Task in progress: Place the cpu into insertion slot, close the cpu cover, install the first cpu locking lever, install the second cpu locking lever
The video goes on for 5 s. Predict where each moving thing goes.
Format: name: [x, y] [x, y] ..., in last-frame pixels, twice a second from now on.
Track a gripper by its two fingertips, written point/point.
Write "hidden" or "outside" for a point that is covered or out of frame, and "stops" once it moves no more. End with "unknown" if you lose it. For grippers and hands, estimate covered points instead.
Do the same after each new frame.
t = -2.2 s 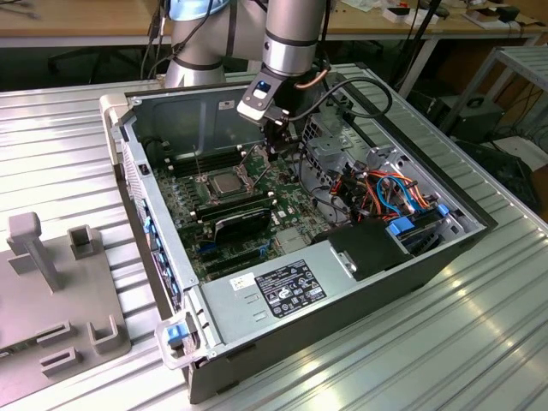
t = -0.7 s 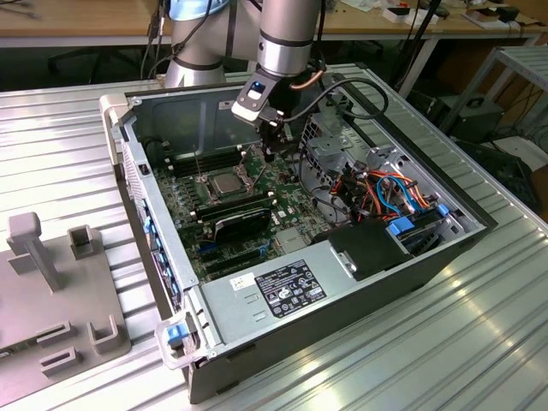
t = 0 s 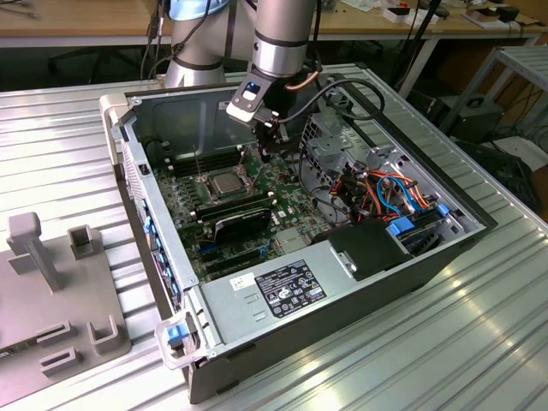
metal cpu socket cover: [251, 165] [249, 166] [247, 166] [241, 169] [234, 173] [227, 180] stops
gripper: [263, 160]/[262, 160] [260, 160]/[260, 160] [258, 161]/[258, 161] [255, 162]/[255, 162] [254, 162]/[254, 162] [253, 163]/[253, 163] stops

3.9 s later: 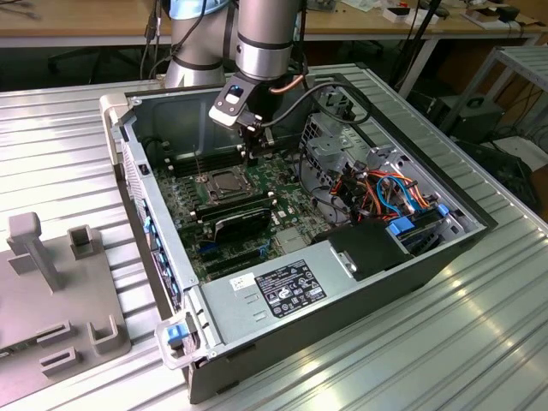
gripper: [251, 163]/[251, 163] [250, 163]/[250, 163] [249, 164]/[249, 163] [248, 164]/[248, 164] [248, 164]/[248, 164] [247, 164]/[247, 164] [246, 165]/[246, 164] [244, 165]/[244, 165] [240, 166]/[240, 166] [236, 167]/[236, 167] [233, 168]/[233, 168]

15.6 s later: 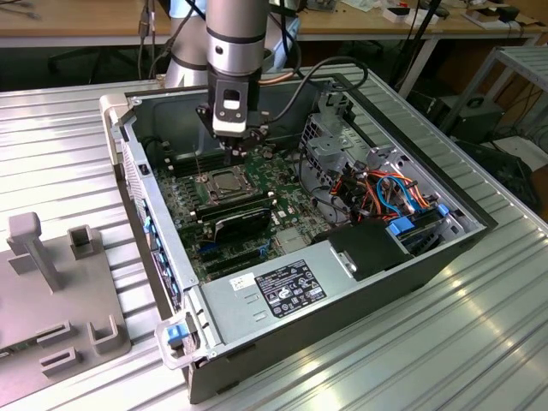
gripper: [231, 160]/[231, 160] [226, 161]/[226, 161] [221, 162]/[221, 162] [217, 163]/[217, 163] [215, 164]/[215, 163] [214, 164]/[214, 164] [214, 164]/[214, 164] [214, 164]/[214, 164] [214, 164]/[214, 164] [209, 164]/[209, 164] [205, 165]/[205, 165]

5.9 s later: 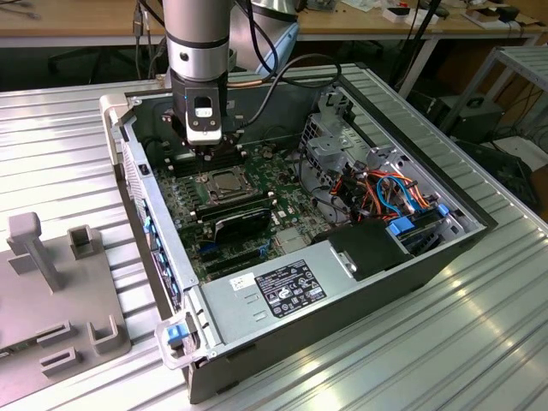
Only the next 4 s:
gripper: [205, 165]/[204, 165] [205, 165]/[204, 165] [204, 165]/[203, 165] [201, 166]/[201, 165] [198, 166]/[198, 166] [196, 166]/[195, 166] [193, 164]/[193, 164] [192, 162]/[192, 162] [190, 159]/[190, 158]

